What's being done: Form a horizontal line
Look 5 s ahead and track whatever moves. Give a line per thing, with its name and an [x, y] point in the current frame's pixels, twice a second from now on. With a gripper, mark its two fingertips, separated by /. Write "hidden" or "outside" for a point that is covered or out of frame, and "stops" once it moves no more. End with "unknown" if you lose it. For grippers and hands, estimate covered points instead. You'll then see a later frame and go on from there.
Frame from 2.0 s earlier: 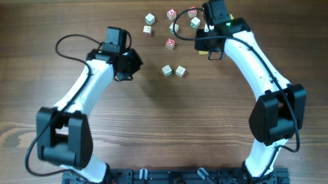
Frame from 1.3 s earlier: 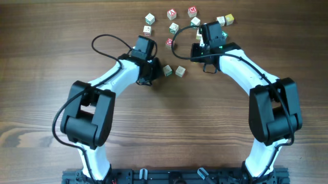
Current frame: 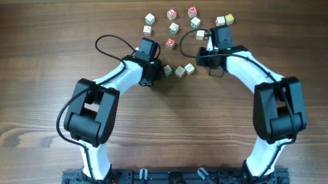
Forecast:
red-sided letter block: [180, 72] [180, 72] [178, 73] [176, 74] stops
yellow-sided letter block: [190, 69] [190, 69] [187, 72] [185, 74] [183, 76] stops
robot's left gripper: [159, 74]/[159, 74] [159, 74]/[160, 74] [159, 74]/[159, 74] [160, 72]/[160, 72] [160, 71]/[160, 71] [153, 72]/[153, 72] [150, 72]/[150, 72] [144, 76]/[144, 76] [142, 76]/[142, 76] [145, 76]/[146, 76] [156, 81]/[156, 81]
robot's right gripper: [198, 59]/[204, 60] [199, 66]/[203, 67] [192, 68]/[194, 69] [186, 71]/[188, 71] [188, 71]/[189, 72] [202, 67]/[202, 67] [177, 59]/[178, 59] [169, 65]/[170, 65] stops

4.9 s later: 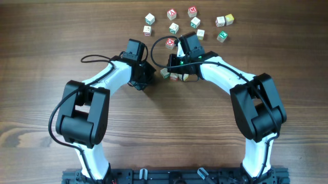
robot's left gripper: [154, 80]/[154, 80] [159, 75]/[159, 75] [159, 73]/[160, 73] [159, 71]/[159, 71] [159, 71]/[160, 70] [159, 71]/[160, 70] [159, 71]/[160, 70] [160, 69]/[160, 67] [160, 69]/[161, 68] [161, 69]/[162, 68] [146, 76]/[148, 73]
robot's right gripper: [168, 66]/[168, 66] [168, 67]/[168, 67] [168, 68]/[168, 68] [168, 68]/[168, 68] [168, 68]/[168, 68] [177, 59]/[177, 59] [183, 65]/[184, 65] [185, 64]/[186, 64] [185, 64]/[186, 64] [186, 65]/[187, 65] [199, 76]/[199, 76]

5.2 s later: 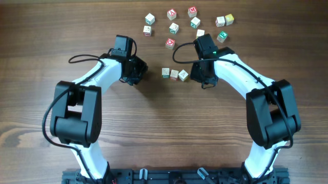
robot's left gripper: [141, 78]/[147, 70] [135, 80]/[148, 61] [138, 76]/[139, 74] stops
robot's right gripper: [199, 79]/[200, 79] [195, 85]/[196, 85] [182, 87]/[183, 87] [177, 85]/[178, 86] [182, 78]/[183, 78] [180, 75]/[182, 75] [179, 73]/[180, 73] [184, 82]/[184, 82] [180, 84]/[180, 84] [173, 85]/[173, 85] [174, 81]/[174, 81]

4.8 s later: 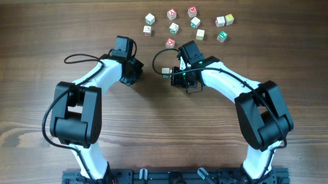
robot's right gripper: [174, 83]/[174, 83] [174, 81]/[174, 81] [174, 79]/[174, 79] [174, 78]/[174, 78] [179, 84]/[179, 84] [181, 76]/[182, 76] [180, 75]/[180, 75] [179, 76]/[180, 76] [180, 75]/[180, 75] [182, 72]/[182, 72] [181, 72]/[181, 72]

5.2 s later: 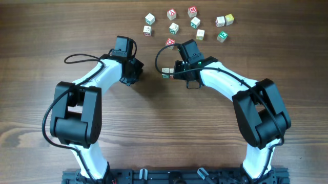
yellow-sided letter block: hidden hidden hidden hidden [188, 69] [188, 69] [188, 69] [186, 70] [185, 73] stops
robot's right gripper: [180, 72]/[180, 72] [180, 72]/[180, 72] [179, 73]/[179, 73] [178, 73]/[179, 73] [187, 80]/[187, 80] [207, 61]/[208, 61] [192, 52]/[192, 52] [186, 61]/[186, 61] [187, 65]/[187, 65] [183, 65]/[183, 65] [188, 65]/[188, 65]

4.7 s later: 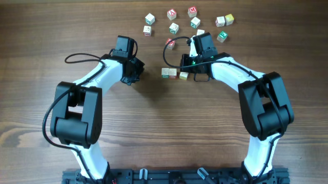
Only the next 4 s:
robot's left gripper: [138, 75]/[140, 72] [137, 75]/[140, 72] [137, 75]/[140, 72] [137, 75]/[140, 72] [137, 75]/[140, 72] [137, 75]/[140, 72] [137, 75]/[140, 72] [137, 75]/[140, 72] [144, 70]/[144, 70]
robot's right gripper: [181, 65]/[182, 65] [198, 66]/[198, 66] [201, 76]/[201, 76] [195, 73]/[196, 73] [192, 72]/[192, 72] [188, 75]/[188, 75] [186, 76]/[186, 76] [185, 73]/[185, 73] [185, 73]/[185, 73]

